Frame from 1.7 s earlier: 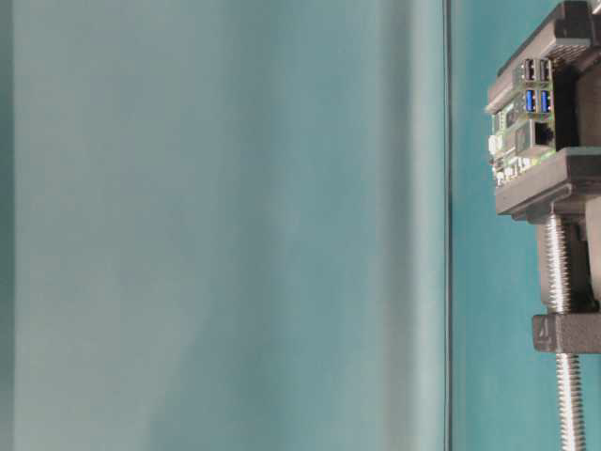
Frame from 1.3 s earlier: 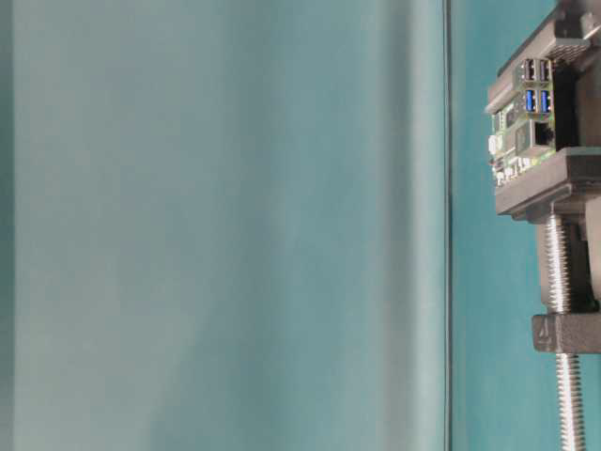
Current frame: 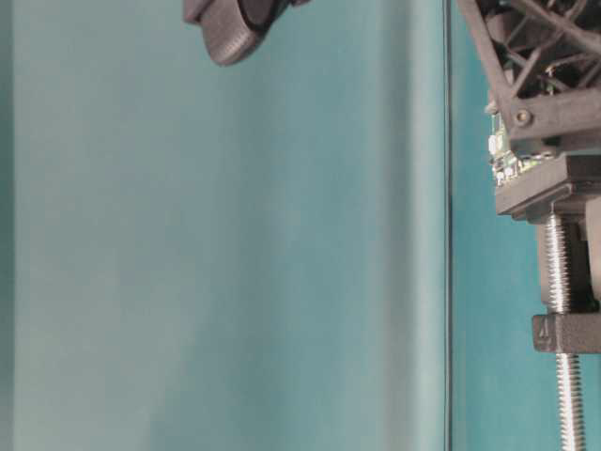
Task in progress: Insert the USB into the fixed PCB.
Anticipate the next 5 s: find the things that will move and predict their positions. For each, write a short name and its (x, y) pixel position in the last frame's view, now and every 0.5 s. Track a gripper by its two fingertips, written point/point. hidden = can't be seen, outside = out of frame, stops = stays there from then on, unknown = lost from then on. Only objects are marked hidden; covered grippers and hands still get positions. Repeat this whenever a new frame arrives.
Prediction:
right gripper: (575, 64)/(573, 49) (560, 64)/(558, 49) (555, 65)/(553, 50) (556, 67)/(554, 52) (553, 67)/(551, 52) (550, 66)/(548, 51) (548, 66)/(547, 51) (547, 67)/(545, 51) (544, 67)/(543, 51) stops

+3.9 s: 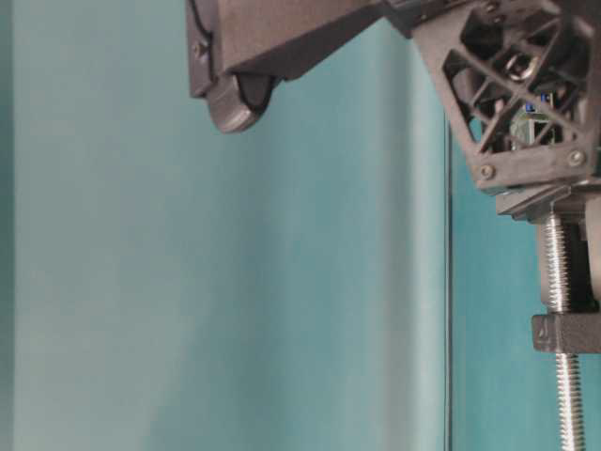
right gripper: (545, 67)/(543, 51) (543, 67)/(541, 51) (541, 68)/(539, 51) (540, 69)/(538, 51) (539, 69)/(537, 51) (538, 76)/(536, 46) (541, 85)/(537, 32) (531, 76)/(523, 13) (467, 45)/(456, 2) outside outside

